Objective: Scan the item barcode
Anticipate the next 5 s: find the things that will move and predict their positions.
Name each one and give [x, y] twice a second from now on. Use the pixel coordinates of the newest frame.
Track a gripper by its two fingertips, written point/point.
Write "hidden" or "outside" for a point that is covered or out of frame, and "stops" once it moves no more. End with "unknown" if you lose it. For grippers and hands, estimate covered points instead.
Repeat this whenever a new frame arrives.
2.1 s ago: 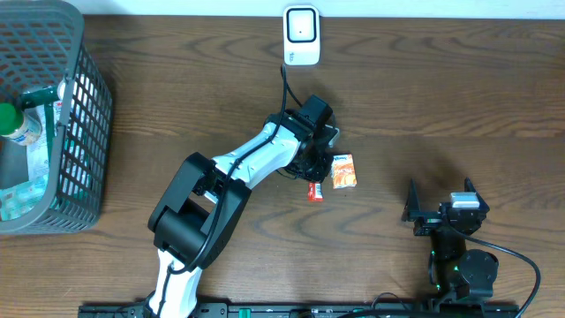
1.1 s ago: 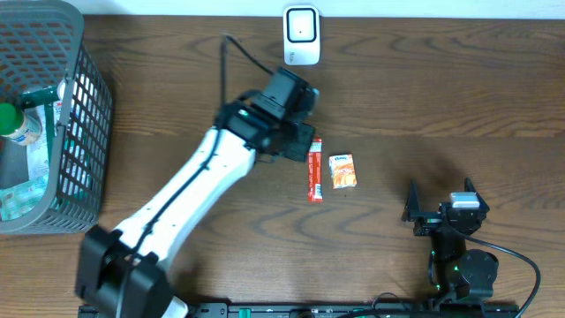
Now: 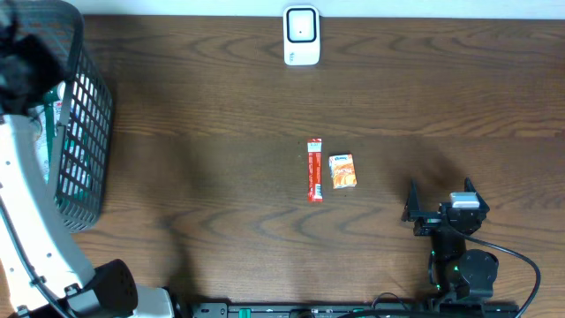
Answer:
robot's left gripper: [18, 86]/[46, 65] outside/[1, 117] outside/[4, 174] [17, 217]/[23, 186] [30, 225]/[36, 191] [34, 215]/[36, 196] [33, 224]/[36, 195] [33, 220]/[38, 194] [35, 202]/[36, 199] outside outside

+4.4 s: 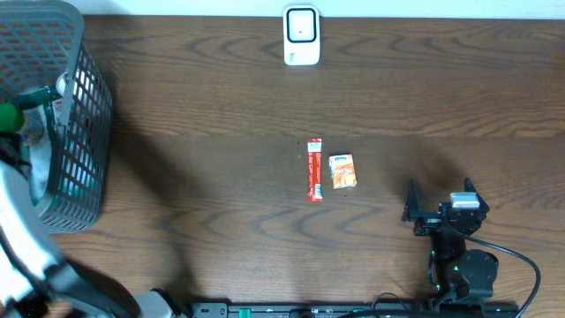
teal wipes packet: hidden hidden [40, 78] [185, 120] [266, 157] [286, 170] [286, 178] stops
robot's left gripper: outside outside [55, 99]/[57, 97] [190, 128]/[192, 127] [265, 167]/[267, 166] [281, 172]/[283, 172] [269, 176]/[294, 177] [282, 164]/[283, 164] [277, 180]/[279, 180] [281, 165]/[282, 166] [290, 190]/[292, 190]

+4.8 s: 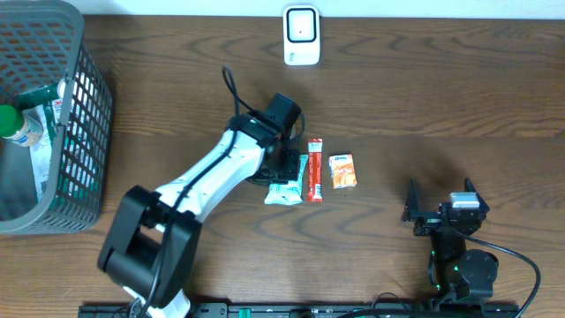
robot's left gripper: [286, 179]/[287, 180] [292, 194]/[295, 194] [272, 136]/[288, 136] [78, 47]/[106, 29] outside [4, 78]/[33, 52] [26, 94]/[58, 72] [54, 101]/[83, 81] [59, 94]/[90, 78] [58, 95]/[89, 80] [55, 99]/[85, 83]

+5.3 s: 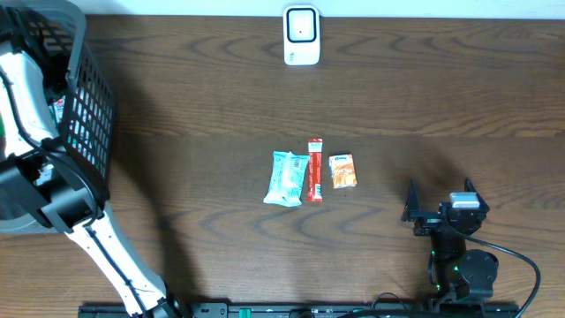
robot's left gripper: [52, 102]/[81, 83] [50, 95]/[84, 72] [63, 100]/[94, 78] [61, 102]/[92, 80] [64, 103]/[93, 78] [65, 103]/[94, 77] [68, 107]/[93, 87] [66, 107]/[93, 87] [34, 84]/[65, 62] outside/[6, 31] [55, 102]/[106, 80]

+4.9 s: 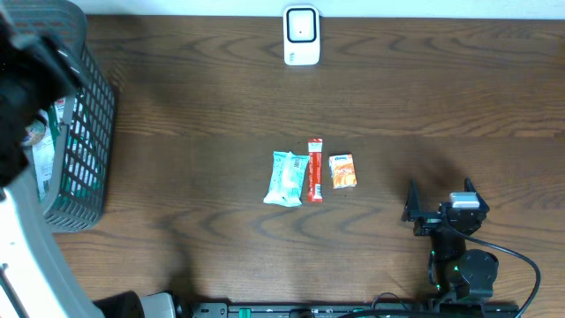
white plastic tub: hidden [174, 138] [205, 172] [235, 204] [248, 207] [253, 204] [255, 204] [251, 199] stops
robot's left gripper: [25, 85]/[76, 60] [145, 131]/[193, 124] [180, 184]/[223, 179] [218, 198]/[256, 201] [232, 199]/[268, 205] [239, 192]/[274, 196] [240, 192]/[274, 196] [235, 187]/[275, 190] [235, 176]/[276, 179] [213, 107]/[258, 106] [89, 54]/[127, 36]

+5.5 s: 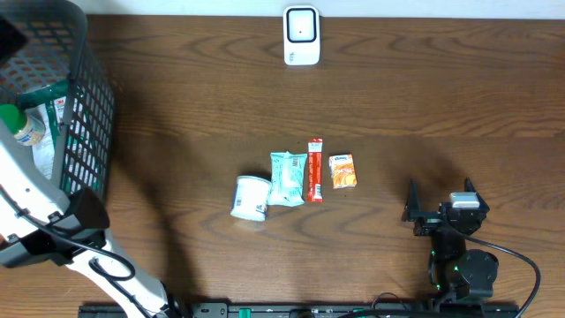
robot's left gripper: outside/[6, 42] outside/[19, 64] outside/[17, 72] outside/[17, 70] outside outside/[14, 94] outside/[18, 78] outside outside outside outside/[8, 97]

